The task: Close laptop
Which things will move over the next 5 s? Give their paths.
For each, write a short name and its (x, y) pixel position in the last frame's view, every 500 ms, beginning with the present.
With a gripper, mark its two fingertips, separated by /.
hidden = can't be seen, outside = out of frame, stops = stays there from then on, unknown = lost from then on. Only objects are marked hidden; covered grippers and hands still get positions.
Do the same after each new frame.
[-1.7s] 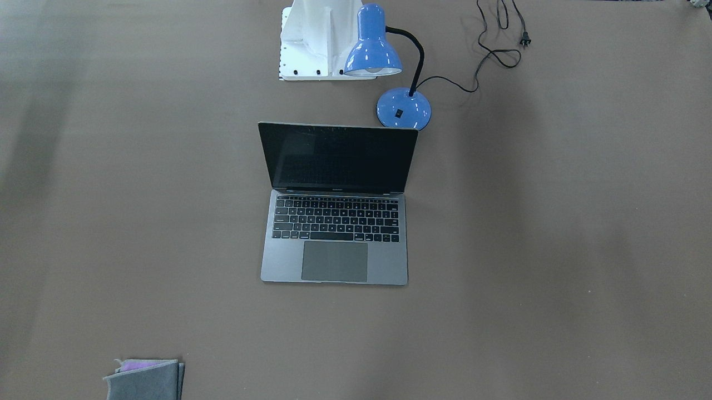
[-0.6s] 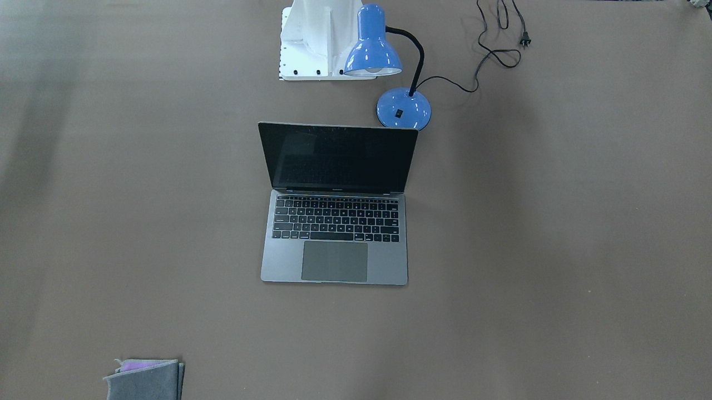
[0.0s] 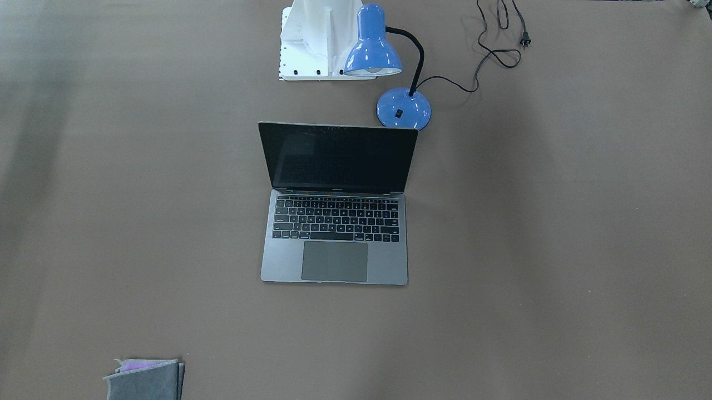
robot's left gripper: outside outside outside/(681, 144) (630, 168)/(594, 142) (540, 151)/(514, 123) (469, 142)/(460, 132) (425, 131)/(425, 131) (398, 126)/(398, 126) (390, 124)/(390, 124) (397, 131)/(397, 131) (407, 142)/(407, 142)
robot's right gripper: outside outside outside (59, 122)/(21, 134) (147, 113)/(124, 121) (193, 108)/(193, 108) (261, 96)/(261, 96) (297, 98)/(297, 98) (287, 117)/(287, 117) (276, 130)/(276, 130) (269, 138)/(269, 138)

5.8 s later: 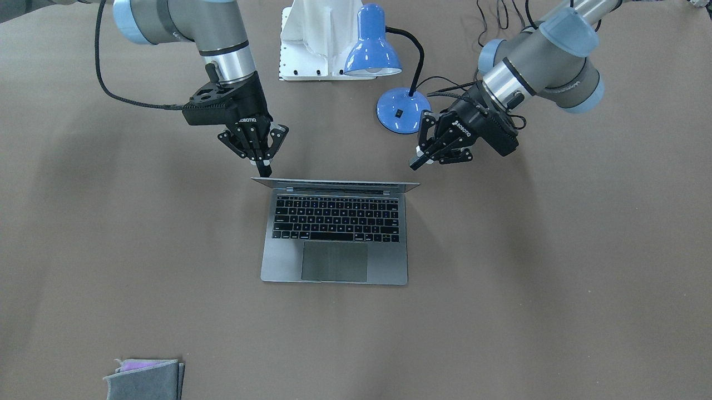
robot's left gripper: (411, 167)/(411, 167) (402, 191)/(402, 191) (401, 220)/(401, 220) (401, 240)/(401, 240) (412, 263)/(412, 263) (413, 265)/(413, 265) (412, 255)/(412, 255) (466, 225)/(460, 223) (587, 206)/(541, 195) outside/(664, 172) outside
robot's right gripper: (268, 176)/(268, 176) (267, 203)/(267, 203) (270, 217)/(270, 217) (269, 225)/(269, 225) (263, 234)/(263, 234) (263, 240)/(263, 240) (258, 238)/(258, 238) (212, 245)/(201, 243) (128, 221)/(78, 221) outside outside

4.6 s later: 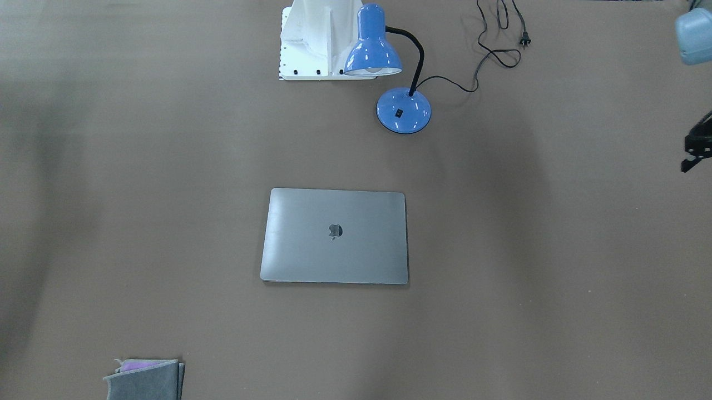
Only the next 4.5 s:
robot's left gripper: outside/(685, 168) outside outside outside stops

